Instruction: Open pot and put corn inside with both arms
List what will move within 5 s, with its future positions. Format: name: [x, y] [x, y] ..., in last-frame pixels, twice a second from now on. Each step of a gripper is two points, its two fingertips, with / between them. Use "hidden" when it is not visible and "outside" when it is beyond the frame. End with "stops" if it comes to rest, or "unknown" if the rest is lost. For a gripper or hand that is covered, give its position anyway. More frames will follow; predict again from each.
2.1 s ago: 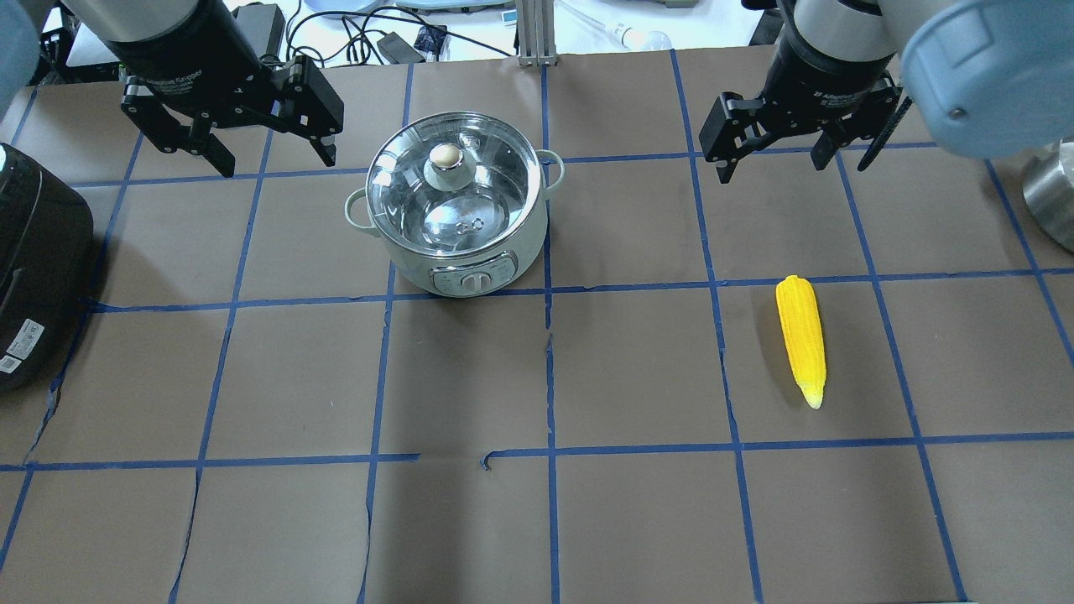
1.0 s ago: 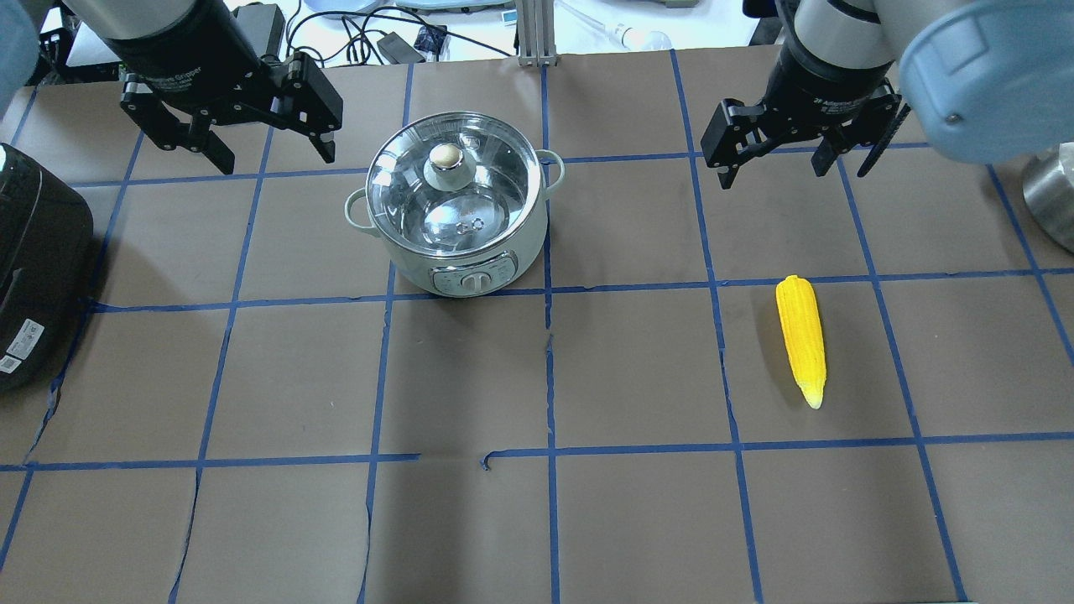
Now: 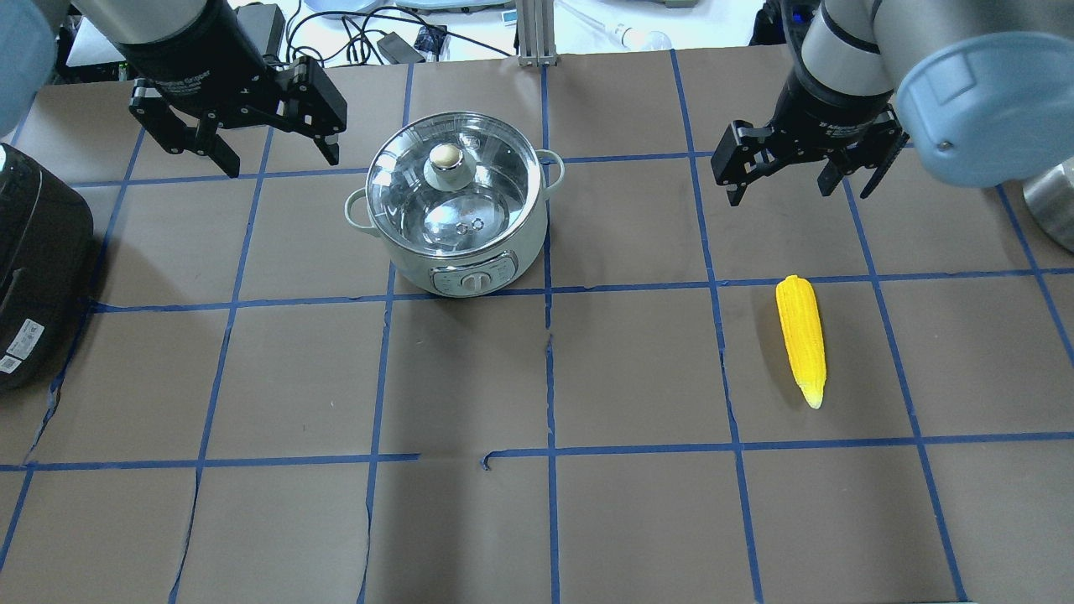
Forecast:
glass pot lid: [453, 183] [453, 183] [453, 183] [453, 183] [453, 183] [451, 181] [441, 168] [348, 134] [236, 193] [223, 242] [248, 280]
yellow corn cob: [802, 339] [802, 339] [802, 339] [802, 339] [802, 339] [802, 339] [802, 340] [805, 320] [767, 231] [647, 178] [497, 143]
robot's left gripper: [242, 170]/[332, 158] [263, 167]/[348, 155] [348, 152]/[420, 141] [395, 152]/[460, 142] [414, 161]/[476, 154] [425, 167]/[473, 162] [423, 150]/[458, 147] [325, 108]/[361, 109] [193, 165]/[226, 168] [201, 241]/[231, 245] [226, 264]/[254, 266]
robot's right gripper: [736, 198]/[819, 190] [742, 202]/[824, 195] [773, 233]/[847, 231] [762, 271]/[826, 269] [762, 292]/[823, 288] [767, 318]/[826, 315] [771, 321]/[821, 317] [786, 302]/[810, 300] [757, 215]/[781, 213] [630, 130]/[657, 130] [490, 115]/[517, 117]

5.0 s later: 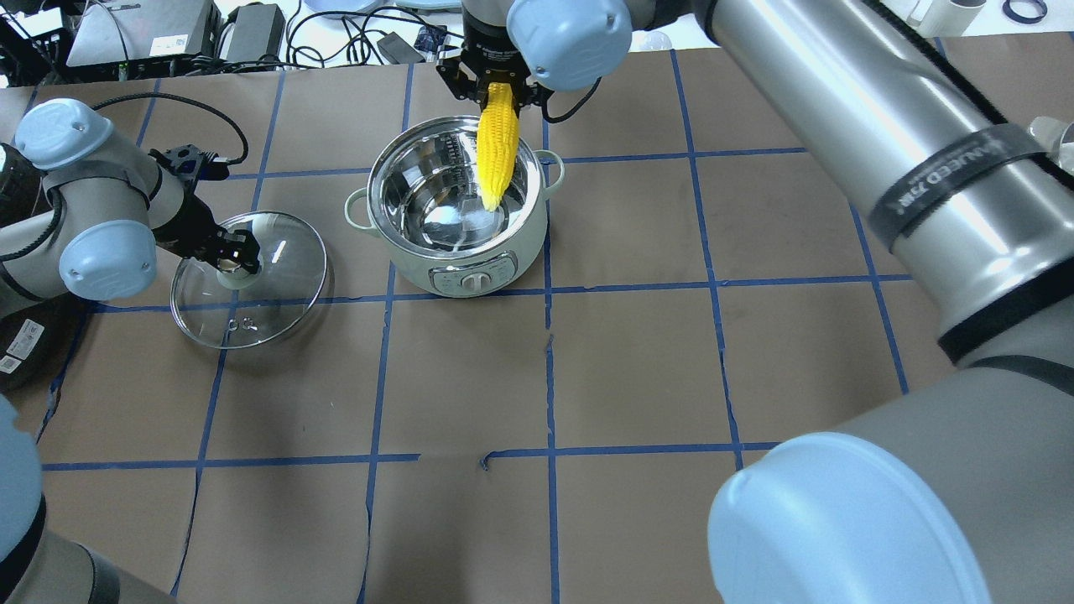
yellow corn cob: [497, 143] [453, 168] [449, 188] [455, 202] stops
robot's left gripper: [226, 264]/[254, 266] [207, 253]/[258, 258] [180, 201]/[241, 204] [203, 162]/[279, 158] [226, 155]/[312, 151] [234, 151]/[321, 146] stops
robot's right gripper: [490, 115]/[517, 117] [443, 144]/[470, 146] [432, 153]/[467, 155] [414, 155]/[478, 159] [459, 128]/[527, 127] [605, 126]/[680, 121] [655, 158]/[740, 149] [677, 166]/[761, 153] [707, 143]/[796, 129] [720, 118]/[812, 103] [710, 115]/[802, 103]

